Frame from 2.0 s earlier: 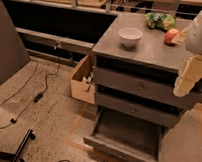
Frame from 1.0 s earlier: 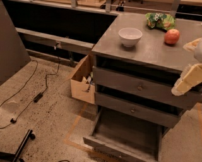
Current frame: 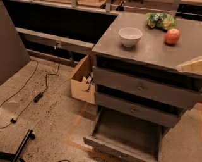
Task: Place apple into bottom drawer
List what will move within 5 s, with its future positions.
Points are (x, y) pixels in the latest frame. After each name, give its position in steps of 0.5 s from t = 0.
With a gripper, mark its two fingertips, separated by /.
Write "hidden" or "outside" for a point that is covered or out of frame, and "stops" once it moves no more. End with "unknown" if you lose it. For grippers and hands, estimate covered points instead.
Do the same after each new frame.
robot gripper: (178, 68)/(201, 49) (180, 58)/(201, 46) (182, 53)/(201, 44) (178, 54)/(201, 44) (174, 53)/(201, 43) (170, 49)/(198, 39) (166, 46)/(191, 36) (162, 43)/(183, 35) (158, 42)/(176, 33) (160, 40)/(174, 33) (162, 39)/(172, 34)

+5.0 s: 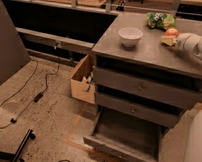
red apple: (171, 36) (177, 39) (185, 43) (191, 47) (191, 48) (187, 55) (182, 68) (176, 84) (171, 97) (166, 109) (156, 121)
robot gripper: (162, 39)/(172, 34) (167, 42)/(177, 36) (175, 47)/(185, 40) (180, 51)/(191, 44) (180, 52)/(191, 45) (177, 59)/(188, 51) (172, 72)/(183, 63) (166, 91)/(178, 77) (161, 105)/(173, 89) (157, 116)/(168, 100) (148, 128)/(157, 113)

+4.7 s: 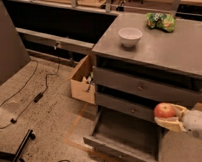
red apple: (164, 112) (151, 125) (138, 138) (130, 140) (128, 140) (127, 139) (125, 137) (123, 134) (122, 133) (120, 131) (119, 131)
robot gripper: (156, 120)/(166, 104) (144, 132)/(153, 117) (132, 145)/(139, 129) (124, 147)/(131, 133) (122, 146)/(129, 132) (122, 145)/(128, 132) (120, 143)/(127, 130) (119, 140)/(125, 128) (117, 138)/(123, 127) (116, 137)/(122, 126) (115, 137)/(120, 126)

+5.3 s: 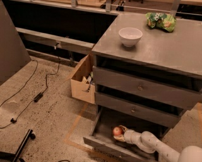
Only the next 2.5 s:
red apple: (118, 132) (117, 132) (117, 132) (118, 133) (120, 135) (121, 136)
robot gripper: (114, 137)/(119, 126) (113, 137)/(119, 126) (113, 139)/(120, 125) (114, 140)/(122, 125) (119, 138)/(124, 128) (123, 135)/(127, 130)

